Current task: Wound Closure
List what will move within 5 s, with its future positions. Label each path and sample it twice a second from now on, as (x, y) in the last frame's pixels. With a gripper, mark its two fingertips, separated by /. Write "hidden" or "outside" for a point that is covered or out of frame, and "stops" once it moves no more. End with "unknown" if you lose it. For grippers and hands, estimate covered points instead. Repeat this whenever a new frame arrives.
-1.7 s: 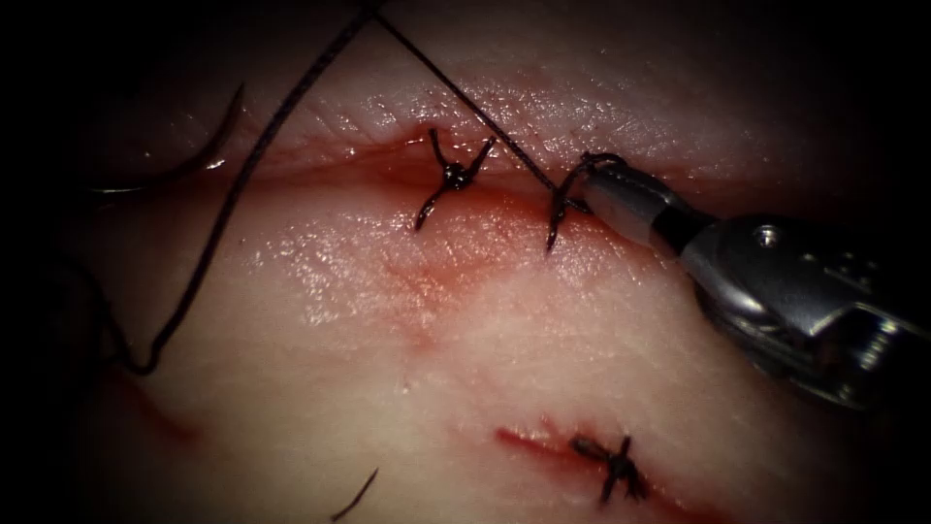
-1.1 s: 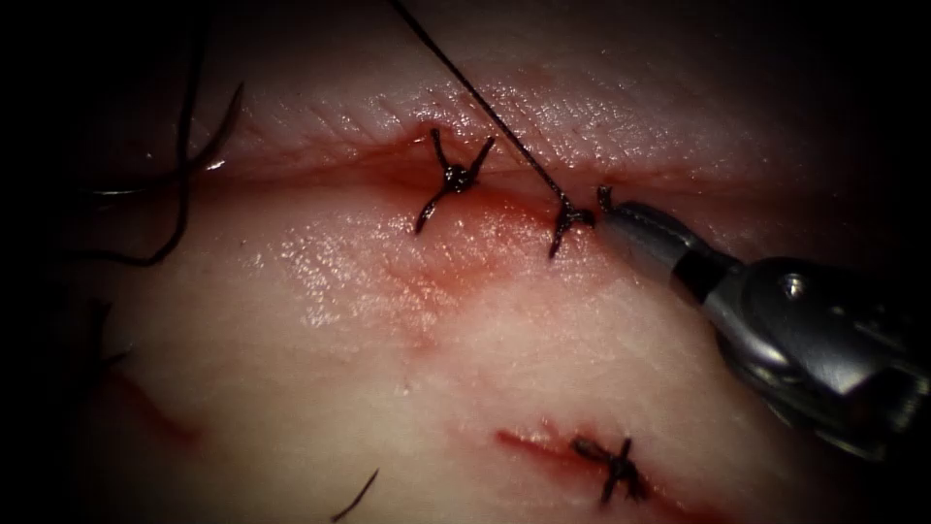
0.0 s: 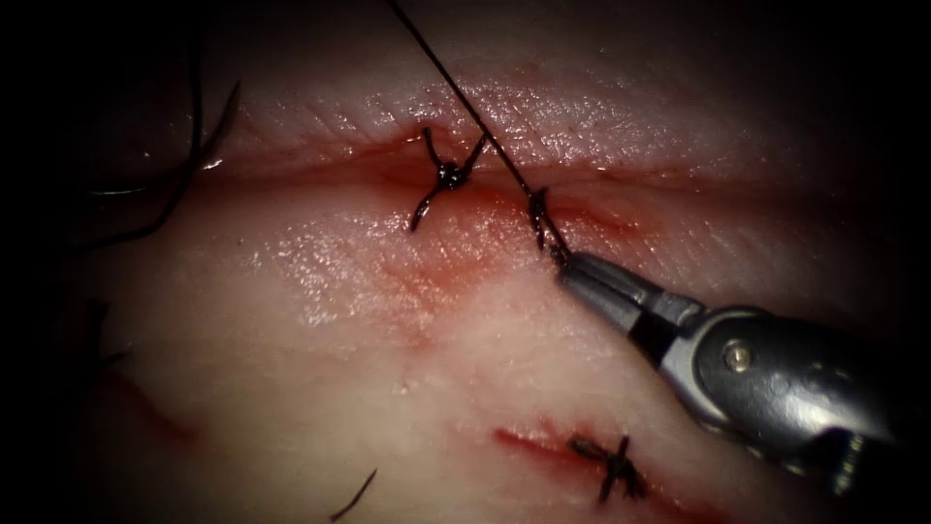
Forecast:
long black suture thread: (298, 102) (450, 102) (546, 110) (551, 116) (544, 116) (540, 116) (543, 111) (605, 142) (729, 243) (783, 380) (651, 473)
frayed black thread piece: hidden hidden hidden hidden hidden hidden hidden hidden (487, 332) hidden (403, 439)
short black suture tail: (560, 250) (585, 245) (603, 262) (599, 282) (596, 287) stops
left gripper: outside outside outside outside outside outside outside outside (929, 172)/(929, 221) (830, 257)/(778, 402) (638, 243)/(580, 496)
right gripper: (560, 275)/(569, 258) (556, 305)/(607, 228) (555, 284)/(630, 177) (521, 159)/(580, 79) (493, 163)/(551, 87) (426, 169)/(484, 90) (419, 150)/(459, 96) (438, 125)/(448, 108) outside outside (852, 221)/(882, 144)

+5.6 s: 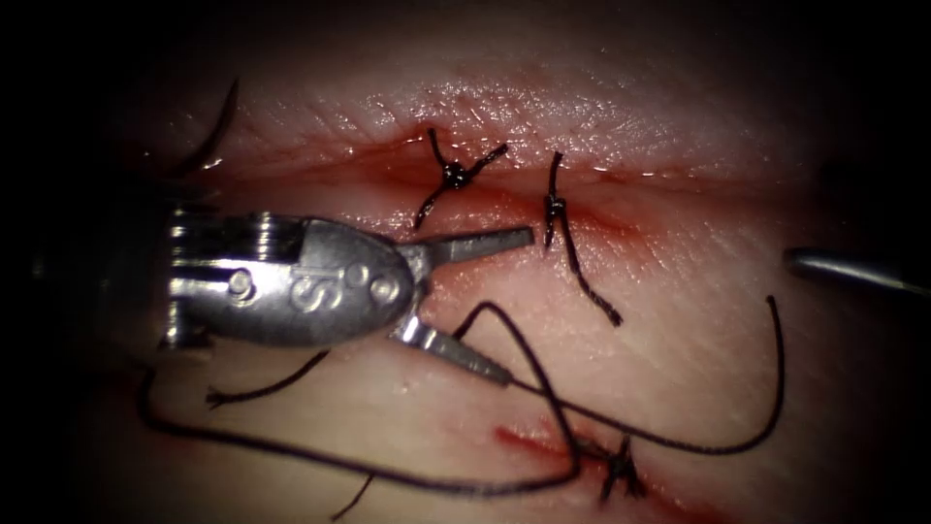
long black suture thread: (502, 408) (662, 444) stops
left gripper: (531, 236)/(508, 378) (374, 288)/(349, 394) (515, 266)/(498, 372) (646, 265)/(626, 370) (660, 268)/(636, 350) (635, 264)/(623, 306) (601, 239)/(596, 262) (563, 241)/(559, 265) (557, 253)/(553, 276) (565, 268)/(561, 291) (570, 278)/(566, 301)
right gripper: (786, 259)/(826, 172) (774, 279)/(809, 189) (777, 279)/(810, 193) (777, 279)/(809, 195) (775, 280)/(807, 194) (771, 276)/(798, 203) (736, 248)/(740, 229) (645, 270)/(658, 183) (549, 287)/(565, 162) (455, 275)/(467, 160) (420, 261)/(427, 166)

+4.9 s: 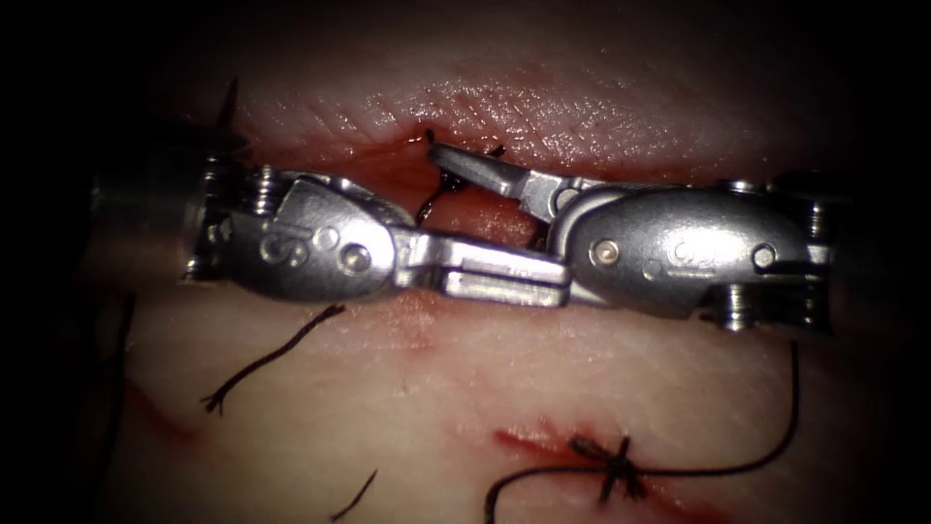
frayed black thread piece: (275, 358) (275, 358) (275, 358) (278, 360) (264, 373) (214, 377) (181, 289) (222, 167) (254, 225) (223, 242) (223, 220)
short black suture tail: hidden hidden (472, 310) (426, 328) (367, 325) (278, 315) (266, 178) (287, 51) (319, 111) (312, 123) (314, 119)
curved suture needle: (182, 156) (182, 156) (182, 156) (181, 157) (174, 160) (163, 160) (164, 157) (167, 157) (173, 162) (182, 177) (182, 168)
left gripper: (569, 274)/(564, 297) (577, 295)/(573, 319) (521, 333)/(518, 356) (480, 334)/(476, 377) (417, 319)/(413, 396) (301, 324)/(301, 423) (248, 195)/(266, 354) (277, 77)/(310, 210) (308, 157)/(340, 277) (249, 219)/(269, 350) (277, 138)/(308, 298)
right gripper: (423, 268)/(432, 153) (406, 236)/(409, 217) (541, 275)/(570, 145) (702, 250)/(746, 115) (742, 241)/(794, 104) (739, 251)/(788, 113) (730, 262)/(777, 120) (707, 276)/(750, 132) (687, 288)/(730, 144) (681, 294)/(722, 149) (690, 295)/(727, 143)

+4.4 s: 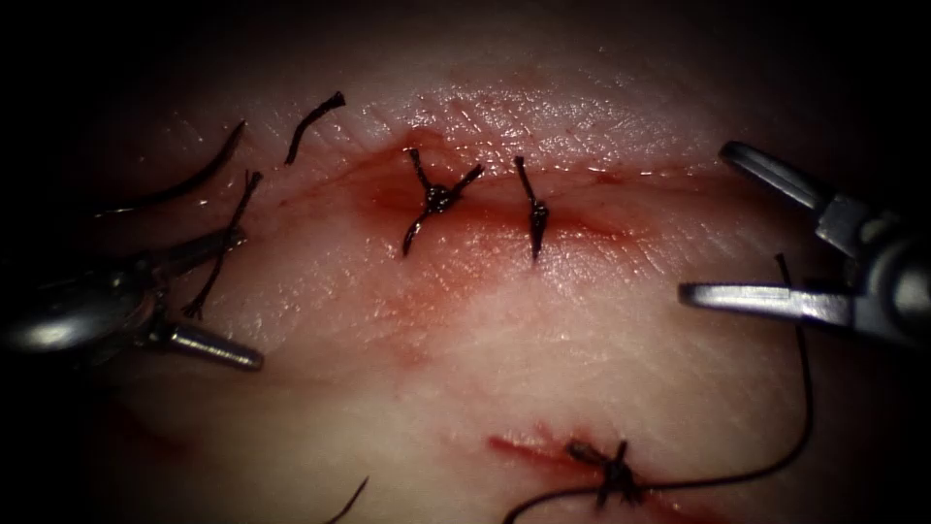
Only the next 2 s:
long black suture thread: (682, 453) (684, 445) (686, 437) stops
frayed black thread piece: (223, 246) (223, 224) (224, 202) (224, 194) (224, 194)
curved suture needle: (182, 179) (182, 170) (182, 161) stops
left gripper: (243, 236)/(262, 361) (271, 154)/(300, 308) (300, 72)/(338, 255) (330, 70)/(356, 250) (349, 100)/(359, 265)
right gripper: (679, 294)/(722, 150) (688, 295)/(726, 144) (696, 296)/(731, 139) (711, 293)/(740, 137) (722, 290)/(746, 137)

